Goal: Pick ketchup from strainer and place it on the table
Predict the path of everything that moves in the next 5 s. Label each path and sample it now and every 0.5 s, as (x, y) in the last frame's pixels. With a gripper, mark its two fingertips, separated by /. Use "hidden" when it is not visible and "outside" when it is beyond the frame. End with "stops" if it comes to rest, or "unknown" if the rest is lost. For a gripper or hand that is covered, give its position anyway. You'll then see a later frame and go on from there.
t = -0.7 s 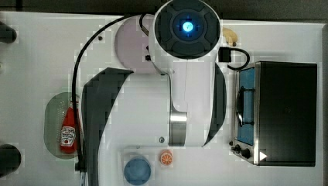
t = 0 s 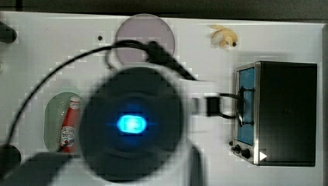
red ketchup bottle: (71, 127) (71, 127) (71, 127) (71, 127) (71, 127) (71, 127) (68, 126) (57, 124) (38, 120) (35, 115) hidden
gripper: (169, 116)/(138, 88) (84, 119)/(52, 108) (41, 136)/(9, 134) (57, 130)/(30, 131) (74, 138)/(51, 137) (75, 134)/(52, 134) (74, 127)/(58, 126) (63, 129)/(46, 126) (38, 127)/(18, 121) (54, 111)/(33, 105) (138, 76)/(120, 65)

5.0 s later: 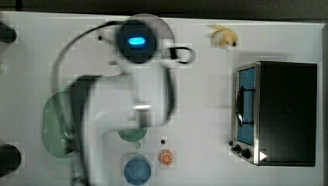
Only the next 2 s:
gripper: (144, 76)/(128, 64) (193, 91)/(181, 77) (181, 110)/(169, 98) (177, 116)/(163, 104) (180, 112)/(164, 97)

